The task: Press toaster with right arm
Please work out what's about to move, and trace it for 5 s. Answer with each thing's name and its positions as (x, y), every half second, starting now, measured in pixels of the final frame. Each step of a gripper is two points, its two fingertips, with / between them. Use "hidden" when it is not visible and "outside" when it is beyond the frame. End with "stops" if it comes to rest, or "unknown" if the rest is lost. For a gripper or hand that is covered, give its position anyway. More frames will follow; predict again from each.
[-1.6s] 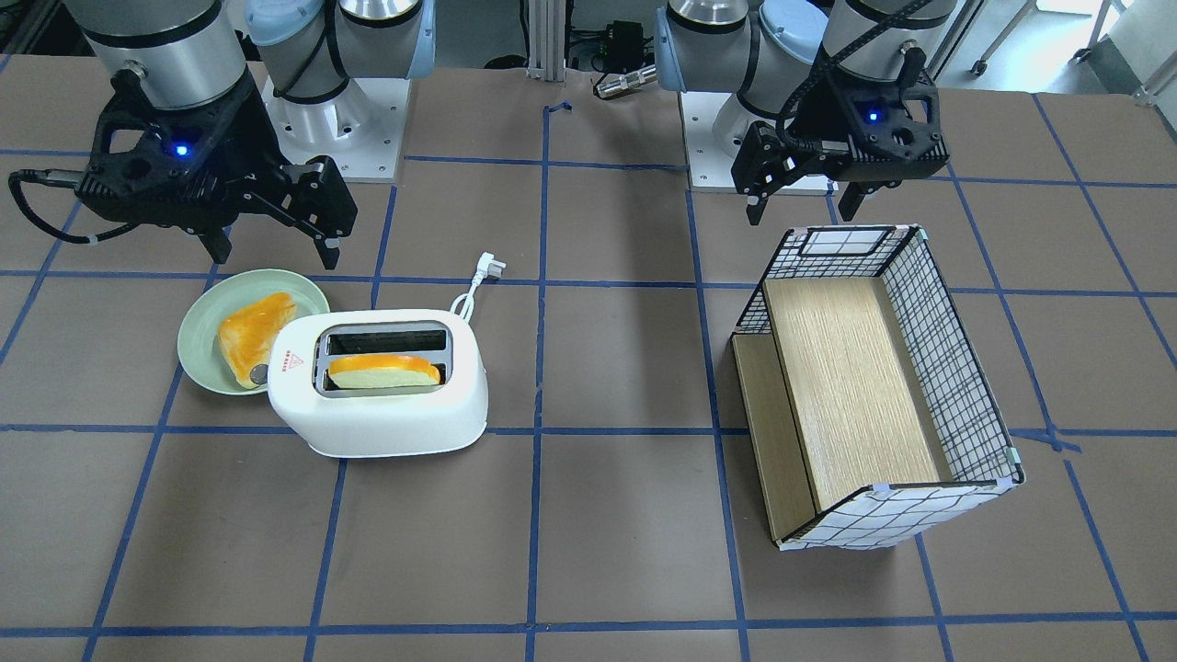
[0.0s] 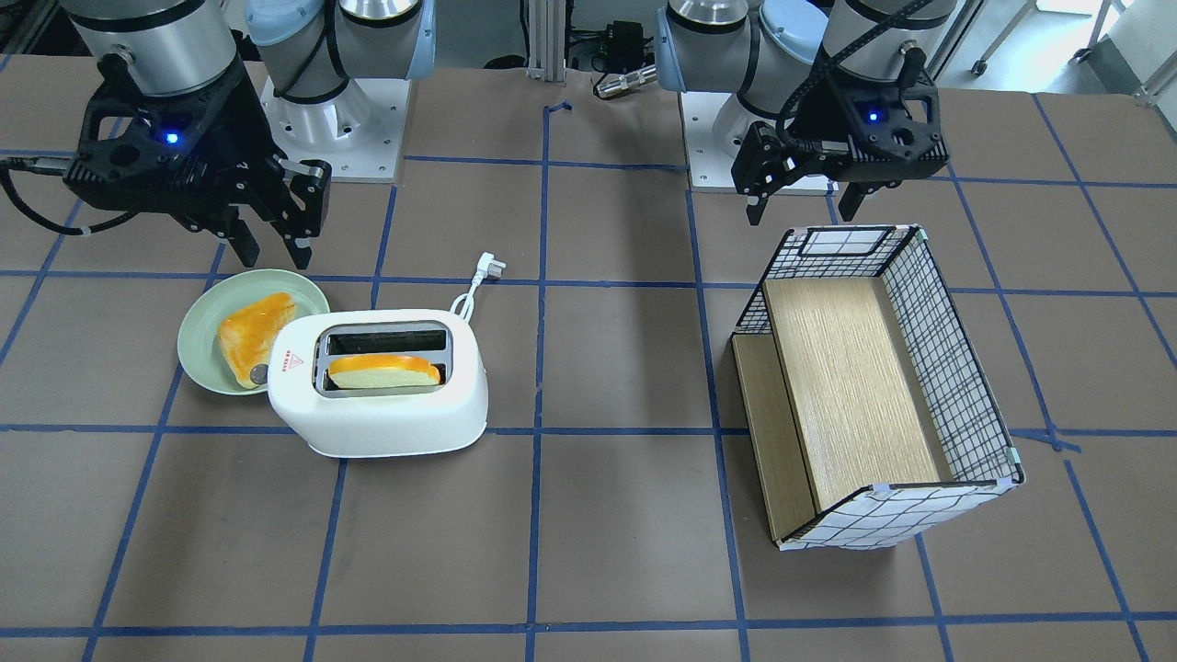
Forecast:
robot's right gripper: (308, 261)/(251, 258) (278, 247)/(278, 247) (234, 254)/(234, 254) (210, 308)/(210, 308) (238, 362)/(238, 362) (228, 376)/(228, 376) (244, 381)/(244, 381) (253, 379)/(253, 379) (257, 377)/(257, 377) stops

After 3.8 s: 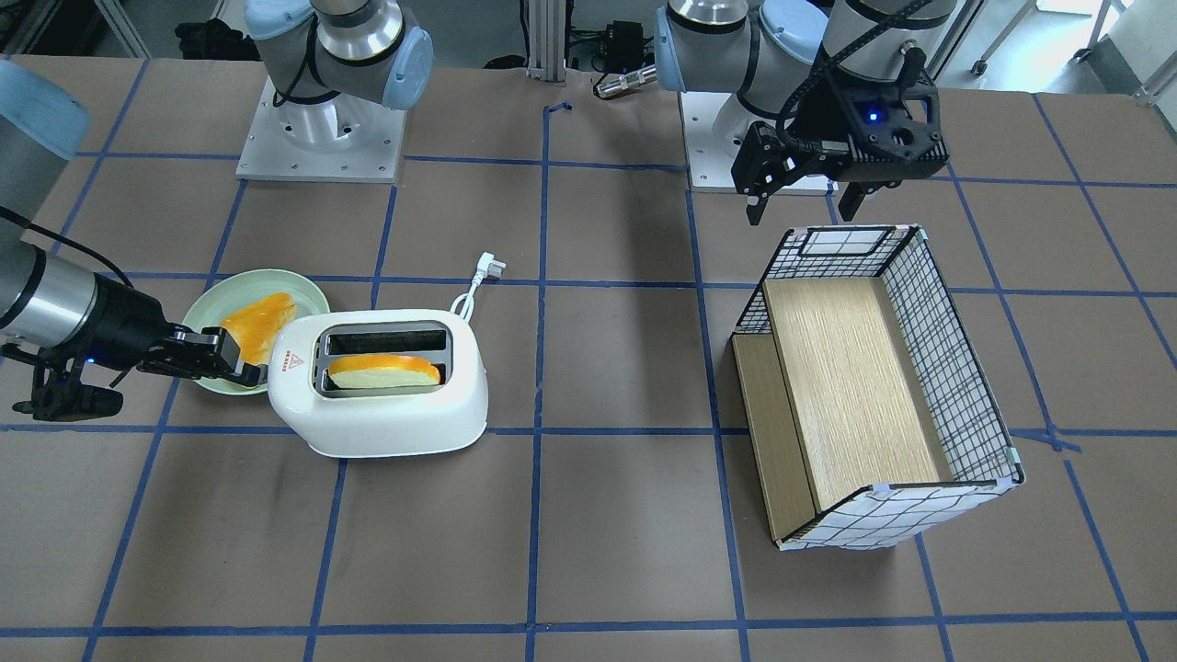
robot's right gripper: (255, 378)/(255, 378) (260, 376)/(260, 376) (263, 377)/(263, 377) (265, 384)/(265, 384) (267, 391)/(267, 391) (272, 394)/(272, 394) (265, 392)/(265, 392) (240, 372)/(240, 372) (182, 311)/(182, 311) (176, 235)/(176, 235) (258, 213)/(258, 213)

